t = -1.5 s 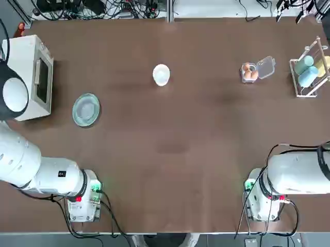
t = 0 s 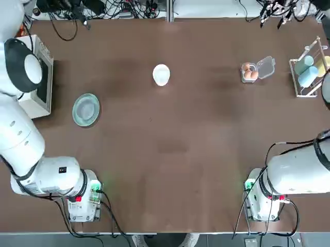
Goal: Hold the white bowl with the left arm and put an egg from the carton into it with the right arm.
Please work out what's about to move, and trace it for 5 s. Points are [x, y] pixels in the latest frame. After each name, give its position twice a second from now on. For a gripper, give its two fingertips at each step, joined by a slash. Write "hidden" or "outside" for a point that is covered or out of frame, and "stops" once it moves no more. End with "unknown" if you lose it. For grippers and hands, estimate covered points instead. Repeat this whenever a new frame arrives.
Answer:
left gripper: [89, 29]/[94, 15] [104, 44]/[108, 30] [120, 58]/[122, 46] [133, 70]/[134, 58] [137, 72]/[138, 60] [138, 72]/[140, 59] [144, 72]/[146, 59] [149, 76]/[151, 63] [150, 78]/[154, 65] [151, 81]/[155, 68] [152, 81]/[156, 68]
right gripper: [261, 27]/[278, 29] [253, 39]/[268, 41] [244, 51]/[258, 53] [242, 59]/[255, 60] [243, 61]/[255, 61] [243, 60]/[256, 60] [243, 63]/[256, 63] [243, 65]/[255, 64] [243, 65]/[254, 65] [241, 66]/[252, 66] [242, 67]/[251, 67]

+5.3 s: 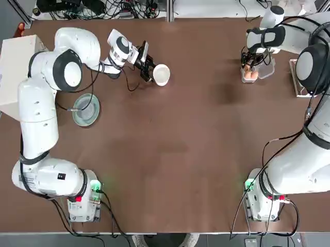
brown egg: [246, 67] [246, 67] [246, 67] [246, 65] [233, 59] [217, 53] [192, 53] [171, 62] [165, 68] [163, 72] [165, 74]
right gripper: [242, 68]/[251, 67] [243, 68]/[251, 67] [243, 67]/[251, 67] [243, 66]/[251, 66] [229, 58]/[237, 59] [214, 52]/[221, 54] [189, 51]/[196, 54] [169, 59]/[175, 63] [164, 61]/[171, 67] [168, 60]/[176, 66] [185, 54]/[196, 59]

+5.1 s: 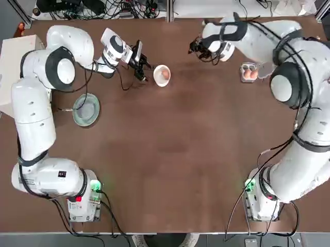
left gripper: [147, 81]/[152, 67] [125, 68]/[129, 54] [101, 59]/[105, 45] [97, 49]/[100, 37] [93, 40]/[94, 29] [91, 34]/[92, 24] [91, 29]/[92, 19] [82, 19]/[86, 9] outside outside outside
right gripper: [189, 53]/[200, 57] [217, 50]/[229, 50] [243, 42]/[257, 40] [255, 31]/[271, 30] [267, 20]/[285, 20] [272, 16]/[290, 16] [272, 15]/[290, 15] [271, 13]/[290, 13] [267, 12]/[286, 12] [265, 11]/[284, 12] [264, 10]/[284, 12]

